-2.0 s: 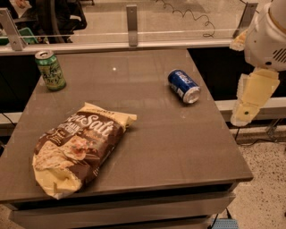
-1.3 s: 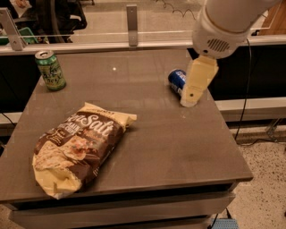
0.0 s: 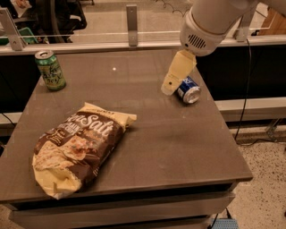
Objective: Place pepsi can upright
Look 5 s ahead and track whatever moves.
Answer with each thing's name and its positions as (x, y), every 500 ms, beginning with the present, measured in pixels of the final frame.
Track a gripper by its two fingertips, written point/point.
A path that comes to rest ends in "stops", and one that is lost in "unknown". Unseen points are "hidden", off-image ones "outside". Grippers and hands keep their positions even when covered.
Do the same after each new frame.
blue pepsi can: (184, 86) (184, 86) (184, 86) (184, 86) (184, 86) (184, 86) (181, 83) (176, 77) (171, 71) (171, 61) (160, 55)
white gripper with yellow fingers: (166, 92)/(177, 67) (157, 80)/(177, 61) (152, 80)/(181, 64) (151, 83)/(186, 69) (157, 88)/(190, 74) (165, 90)/(191, 78) (165, 84)/(183, 74) (160, 76)/(175, 66) (155, 68)/(167, 59) (158, 55)/(168, 49) (148, 49)/(158, 43)

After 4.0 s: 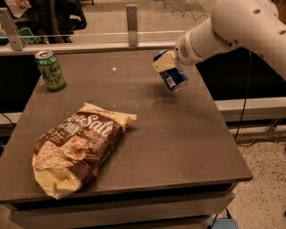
blue pepsi can: (171, 71) (171, 61) (160, 55) (161, 58) (165, 62) (170, 68) (176, 73) (179, 76) (180, 76) (181, 76) (185, 76)
white gripper with yellow fingers: (155, 68)/(167, 59) (158, 55)/(168, 49) (148, 49)/(158, 43) (149, 52)/(158, 46) (154, 57)/(164, 50) (161, 64)/(171, 55) (167, 69)/(178, 60) (172, 72)/(182, 64) (173, 73)/(183, 64) (175, 73)/(185, 64) (180, 73)/(189, 64)

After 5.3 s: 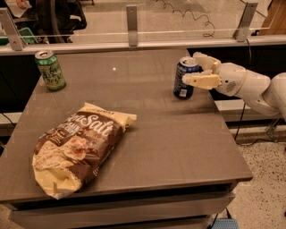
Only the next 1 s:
white gripper with yellow fingers: (184, 79)/(194, 55) (195, 83)/(205, 51) (209, 81)/(219, 45)

